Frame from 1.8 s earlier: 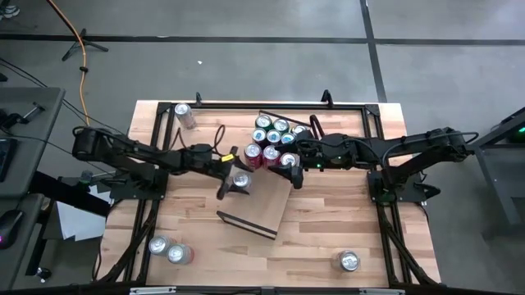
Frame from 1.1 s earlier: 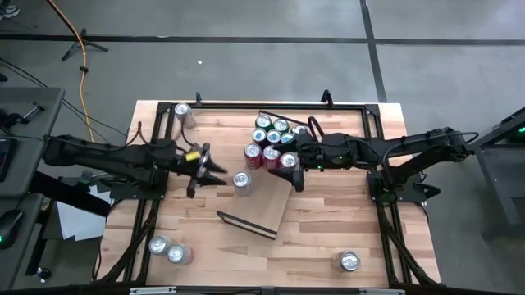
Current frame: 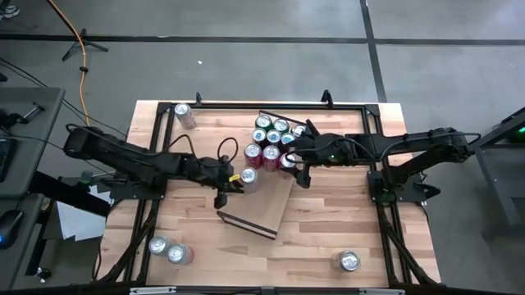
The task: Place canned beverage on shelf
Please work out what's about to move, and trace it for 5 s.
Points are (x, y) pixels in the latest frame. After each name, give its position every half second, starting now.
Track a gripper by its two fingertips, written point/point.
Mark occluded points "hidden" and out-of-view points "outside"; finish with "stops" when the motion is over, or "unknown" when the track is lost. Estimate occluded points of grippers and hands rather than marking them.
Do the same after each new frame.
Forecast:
silver soda can: (347, 261) (347, 261) (347, 261) (347, 261) (347, 261) (347, 261) (342, 256) (319, 227) (295, 211) (270, 202) (264, 199)
robot's left gripper: (242, 188)/(242, 188) (247, 186)/(247, 186) (246, 179)/(246, 179) (224, 141)/(224, 141) (222, 143)/(222, 143) (223, 148)/(223, 148) (223, 145)/(223, 145) (222, 142)/(222, 143) (230, 170)/(227, 185) (265, 184)/(262, 204) (273, 189)/(269, 206)
robot's right gripper: (280, 168)/(285, 146) (280, 167)/(285, 146) (284, 171)/(288, 150) (330, 225)/(331, 210) (348, 261)/(363, 247) (342, 261)/(361, 252) (340, 266)/(358, 256) (332, 247)/(344, 234) (290, 220)/(296, 205) (281, 210)/(284, 192) (279, 206)/(279, 187)

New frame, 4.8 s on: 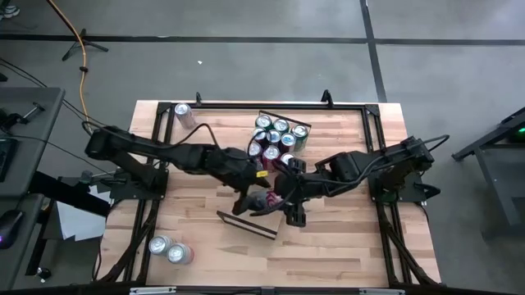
silver soda can: (263, 201) (266, 197) (252, 161) (255, 161) (260, 160) (268, 158) (284, 166) (275, 187) (275, 182) stops
robot's left gripper: (271, 190)/(268, 208) (272, 190)/(270, 197) (245, 156)/(247, 163) (247, 163)/(248, 170) (259, 159)/(260, 165) (262, 156)/(264, 162) (234, 139)/(239, 154) (204, 124)/(208, 137) stops
robot's right gripper: (277, 206)/(279, 187) (279, 204)/(278, 185) (294, 190)/(296, 164) (285, 185)/(294, 166) (257, 169)/(267, 152) (259, 162)/(266, 148) (277, 170)/(284, 156) (264, 190)/(276, 179) (264, 178)/(278, 170) (262, 179)/(278, 166) (263, 179)/(278, 163)

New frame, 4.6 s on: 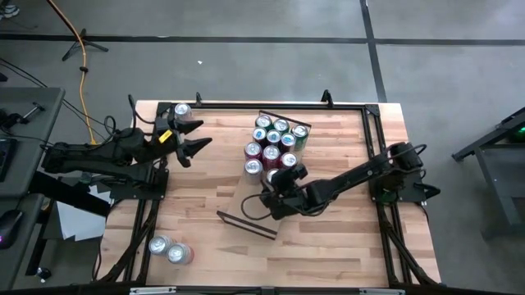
silver soda can: (185, 116) (185, 116) (185, 116) (185, 116) (185, 116) hidden hidden (185, 116) (187, 116) (192, 113) (198, 108)
robot's left gripper: (204, 122)/(209, 136) (204, 122)/(209, 134) (203, 121)/(208, 133) (201, 118)/(207, 129) (201, 118)/(207, 128) (194, 113)/(203, 121) (167, 110)/(183, 110) (167, 105)/(182, 101) (176, 110)/(189, 104) (181, 115)/(194, 110) (189, 111)/(199, 108)
robot's right gripper: (261, 179)/(279, 166) (268, 187)/(281, 172) (284, 200)/(285, 200) (277, 189)/(277, 189) (274, 186)/(274, 186) (281, 175)/(281, 175) (279, 167)/(279, 167) (281, 169)/(281, 169) (284, 172)/(284, 172) (285, 176)/(285, 176) (286, 179)/(286, 179)

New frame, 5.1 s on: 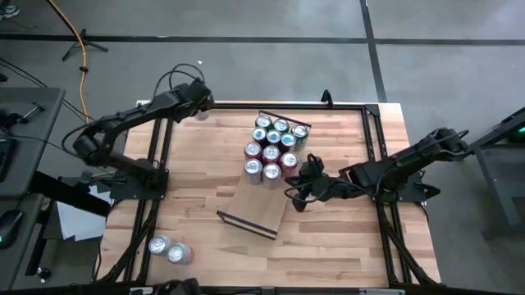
silver soda can: (199, 107) (211, 110) (215, 152) (228, 166) (248, 153) (259, 136) (265, 134) (265, 132) (292, 128) (299, 150) (285, 167)
robot's left gripper: (190, 108)/(200, 105) (200, 104)/(208, 106) (216, 151)/(215, 161) (218, 158)/(215, 169) (243, 149)/(244, 158) (250, 136)/(255, 135) (255, 131)/(261, 131) (255, 130)/(261, 131) (244, 117)/(254, 122) (240, 130)/(244, 144) (273, 153)/(264, 172)
robot's right gripper: (286, 180)/(286, 180) (280, 176)/(280, 176) (275, 170)/(275, 170) (265, 175)/(268, 159) (276, 181)/(281, 157) (269, 162)/(280, 136) (261, 149)/(273, 125) (262, 142)/(271, 126) (282, 138)/(291, 122) (310, 157)/(318, 144) (286, 178)/(283, 164)

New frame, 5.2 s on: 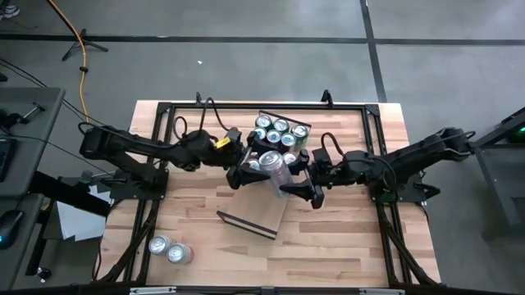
silver soda can: (276, 173) (276, 172) (276, 170) (267, 165) (261, 162) (264, 163) (271, 165) (299, 181) (294, 184) (288, 186) (286, 182)
robot's left gripper: (280, 152)/(271, 173) (280, 155)/(274, 170) (278, 155)/(275, 163) (255, 139)/(256, 147) (261, 150)/(262, 158) (262, 148)/(263, 157) (258, 142)/(258, 157) (242, 144)/(244, 158) (240, 144)/(243, 155) stops
robot's right gripper: (281, 184)/(277, 170) (281, 183)/(276, 170) (281, 183)/(276, 169) (288, 171)/(286, 155) (266, 179)/(271, 156) (259, 175)/(264, 156) (268, 173)/(271, 157) (301, 194)/(305, 180) (293, 190)/(301, 178) (284, 195)/(292, 183) (281, 189)/(290, 177)

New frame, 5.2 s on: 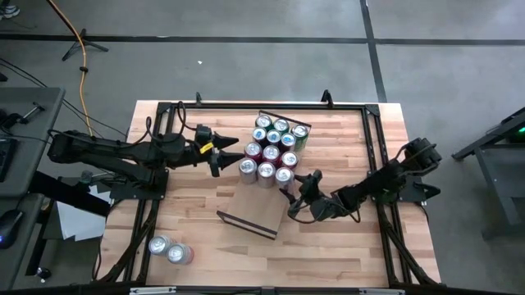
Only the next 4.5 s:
robot's left gripper: (239, 141)/(243, 152) (239, 141)/(243, 152) (239, 141)/(243, 152) (239, 140)/(243, 151) (239, 139)/(243, 151) (237, 137)/(242, 148) (230, 148)/(236, 159) (216, 154)/(225, 164) (225, 154)/(234, 166) (230, 159)/(234, 164)
robot's right gripper: (281, 188)/(289, 176) (279, 188)/(289, 174) (277, 189)/(287, 174) (277, 182)/(288, 167) (304, 188)/(309, 174) (303, 205)/(303, 205) (292, 198)/(292, 198) (288, 189)/(288, 189) stops

